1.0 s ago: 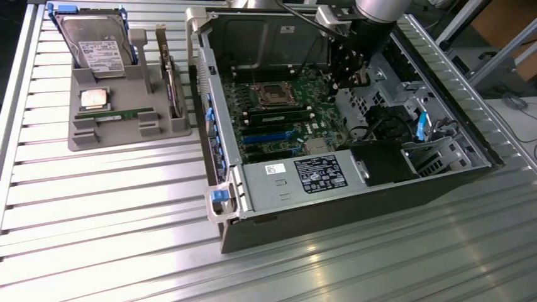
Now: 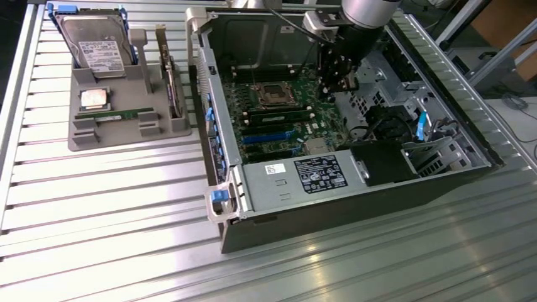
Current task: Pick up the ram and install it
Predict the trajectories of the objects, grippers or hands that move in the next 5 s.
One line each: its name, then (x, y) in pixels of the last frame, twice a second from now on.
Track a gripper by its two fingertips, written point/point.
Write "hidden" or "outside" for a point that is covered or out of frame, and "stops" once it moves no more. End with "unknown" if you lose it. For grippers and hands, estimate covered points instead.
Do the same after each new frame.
black robot gripper: (321, 96)/(325, 96) (318, 99)/(322, 99) (316, 101)/(320, 101) (313, 103)/(317, 103) (311, 105)/(315, 105) (301, 106)/(306, 106) (283, 108)/(287, 108) (268, 109)/(272, 109) (261, 110)/(265, 110) (258, 111)/(262, 111) (257, 113)/(261, 113)

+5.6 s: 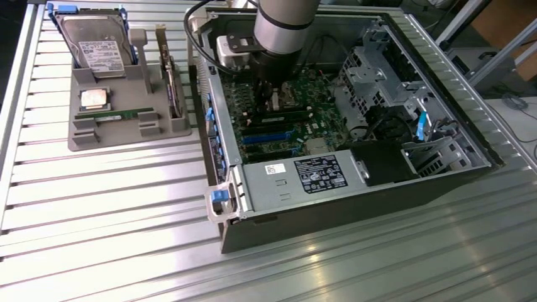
black robot gripper: (256, 113)/(260, 113) (269, 112)/(274, 112) (283, 110)/(287, 110) (296, 109)/(301, 109) (308, 107)/(312, 107) (315, 105)/(319, 105) (321, 103)/(326, 103) (326, 98)/(331, 98) (331, 91)/(335, 91) stops

